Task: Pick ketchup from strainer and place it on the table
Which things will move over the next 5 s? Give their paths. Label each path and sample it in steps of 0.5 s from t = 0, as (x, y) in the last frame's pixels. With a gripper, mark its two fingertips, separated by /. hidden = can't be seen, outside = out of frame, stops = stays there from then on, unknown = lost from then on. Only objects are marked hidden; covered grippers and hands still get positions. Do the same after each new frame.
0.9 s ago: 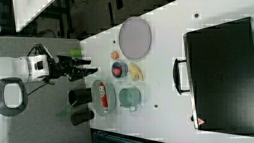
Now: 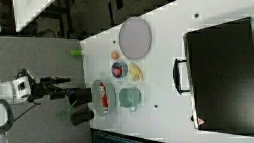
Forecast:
red ketchup bottle: (103, 96) (103, 96) (103, 96) (103, 96) (103, 96) (103, 96) (91, 97) (78, 97) (90, 89) (117, 75) (136, 69)
robot gripper: (75, 92)/(71, 79) (83, 92)/(79, 84) (91, 92)/(88, 88) (99, 93)/(96, 92) (102, 93)/(98, 92) (105, 93)/(101, 93) (95, 94)/(91, 93) (83, 95)/(80, 94) (96, 87)/(92, 86) (123, 74)/(119, 72) (143, 70)/(138, 67)

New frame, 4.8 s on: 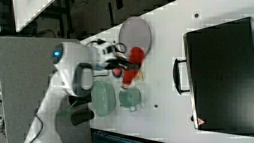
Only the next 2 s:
red ketchup bottle: (133, 66) (142, 73) (150, 80) (150, 81) (151, 82)
robot gripper: (140, 66)/(135, 64) (148, 74)/(143, 71) (153, 81)/(149, 77) (133, 75)/(127, 68) (120, 71)/(113, 62)

